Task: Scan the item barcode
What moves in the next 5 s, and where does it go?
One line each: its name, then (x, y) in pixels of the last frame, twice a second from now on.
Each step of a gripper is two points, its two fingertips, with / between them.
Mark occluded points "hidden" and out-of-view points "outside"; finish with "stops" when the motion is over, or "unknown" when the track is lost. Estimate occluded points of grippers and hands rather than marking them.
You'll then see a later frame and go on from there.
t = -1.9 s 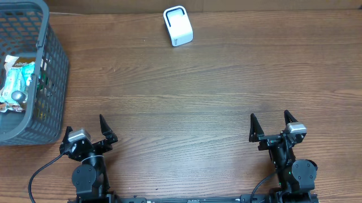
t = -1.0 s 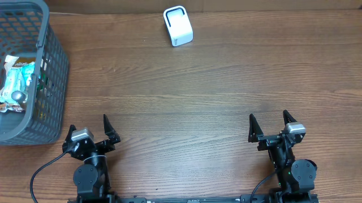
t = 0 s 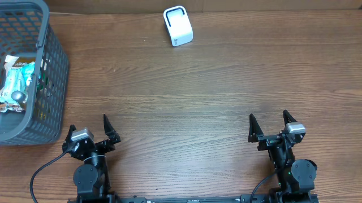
robot's left gripper: (74, 126)/(104, 116) (74, 126)/(104, 116) (74, 126)/(104, 116) (74, 126)/(104, 116) (74, 126)/(104, 116) (74, 126)/(104, 116) (75, 126)/(104, 116) (85, 122)/(114, 116) (97, 119)/(126, 119) (87, 120)/(120, 123) (79, 111)/(117, 116)

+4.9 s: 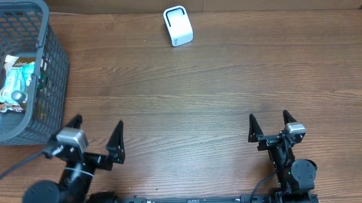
robot's left gripper: (81, 115)/(118, 120) (72, 75)/(112, 79) (56, 56)/(96, 56) (6, 82)/(42, 66) outside/(24, 72) outside/(20, 76) outside/(18, 90) (10, 110)/(32, 88) (25, 111)/(41, 95) (28, 105)/(35, 98) outside

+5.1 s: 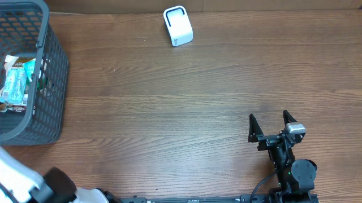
yellow bottle with silver cap: hidden (85, 43) (125, 58) (163, 74) (184, 82) (201, 89) (204, 90) (208, 90) (215, 96) (219, 102) (219, 106)
robot's left gripper: outside (28, 42)/(38, 34) (116, 56)/(128, 54) (176, 75)/(186, 76) (201, 83)/(211, 84) (198, 80)/(208, 81) (202, 81)/(211, 82) (205, 80)/(215, 81) (216, 87)/(226, 87) (218, 96)/(227, 97) (216, 97)/(226, 99)

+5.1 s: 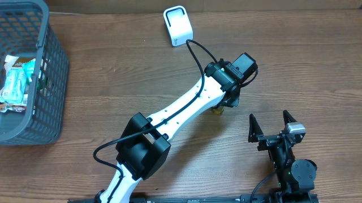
robot's left gripper: (216, 97)/(226, 99) (219, 99)/(228, 101) (219, 99)/(228, 101) (218, 99)/(227, 101) (217, 99)/(227, 101) (213, 100)/(229, 103) (208, 98)/(232, 102) (211, 88)/(235, 94) (213, 98)/(226, 102) (215, 99)/(226, 101) (210, 94)/(234, 98)

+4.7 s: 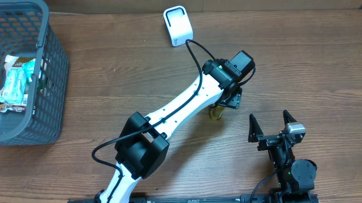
robot's left gripper: (211, 98)/(232, 101) (209, 75)/(236, 79) (122, 30)/(156, 23) (30, 32)/(63, 13) (15, 68)/(45, 49) (12, 72)/(40, 51) (11, 61)/(38, 41) outside/(21, 35) (5, 73)/(27, 51) (22, 87)/(42, 66) (24, 89)/(42, 72)

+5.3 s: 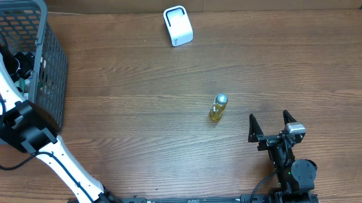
small teal packet: hidden hidden hidden hidden hidden hidden (75, 38) (150, 58) hidden hidden hidden
robot's left gripper: (23, 90)/(43, 72) (26, 87)/(47, 68) (25, 87)/(47, 69) (36, 90)/(50, 79) (25, 80)/(39, 70) outside/(5, 43) (66, 55)/(87, 48) (144, 71)/(163, 69) (175, 105)/(191, 104) (173, 111)/(189, 109) (177, 112)/(192, 111)

